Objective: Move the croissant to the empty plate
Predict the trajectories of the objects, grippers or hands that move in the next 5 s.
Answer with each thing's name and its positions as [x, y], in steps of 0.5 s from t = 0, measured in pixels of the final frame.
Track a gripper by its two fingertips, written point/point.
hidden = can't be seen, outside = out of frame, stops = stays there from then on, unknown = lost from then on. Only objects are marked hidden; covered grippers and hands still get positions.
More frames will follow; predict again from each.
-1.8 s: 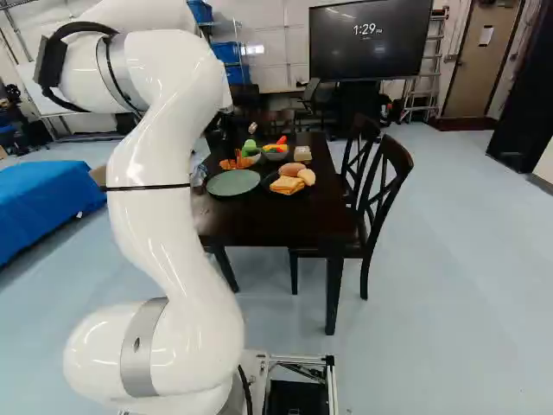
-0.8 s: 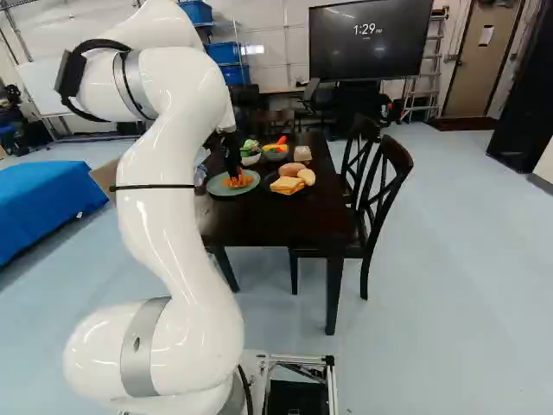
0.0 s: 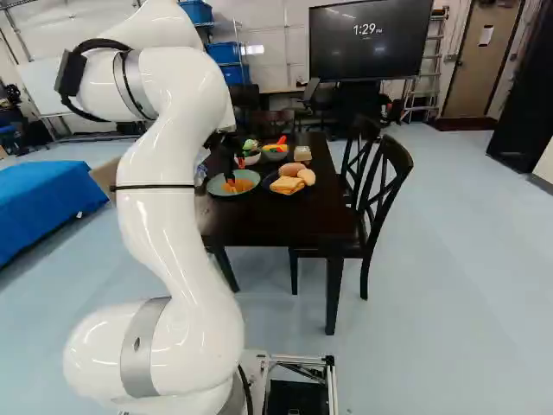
black gripper with orange fingertips: [233, 186]/[242, 168] [233, 185]/[242, 167] [231, 179]/[241, 160] [231, 178]/[242, 158] [234, 183]/[246, 162] [237, 188]/[252, 167] [239, 197]/[255, 173] [241, 205]/[258, 180] [243, 210]/[260, 183] stops

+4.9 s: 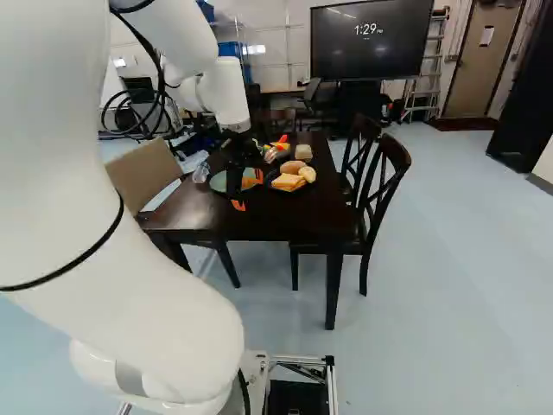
golden croissant: [241, 182] [245, 175] [248, 168] [252, 162] [254, 156] [257, 151] stops

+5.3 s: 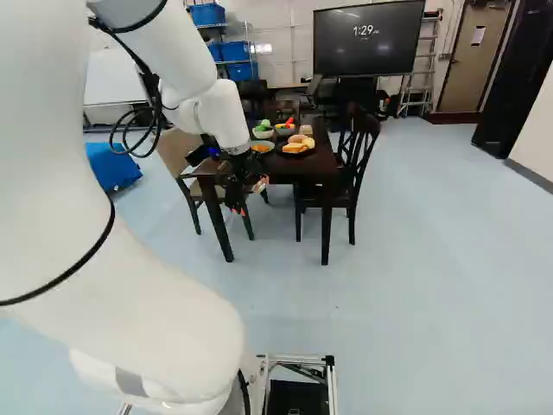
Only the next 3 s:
black gripper with orange fingertips: [243, 214]/[266, 184] [243, 217]/[270, 184] [241, 214]/[273, 186] [239, 211]/[276, 188] [236, 208]/[278, 192] [233, 205]/[278, 198] [232, 203]/[277, 201]

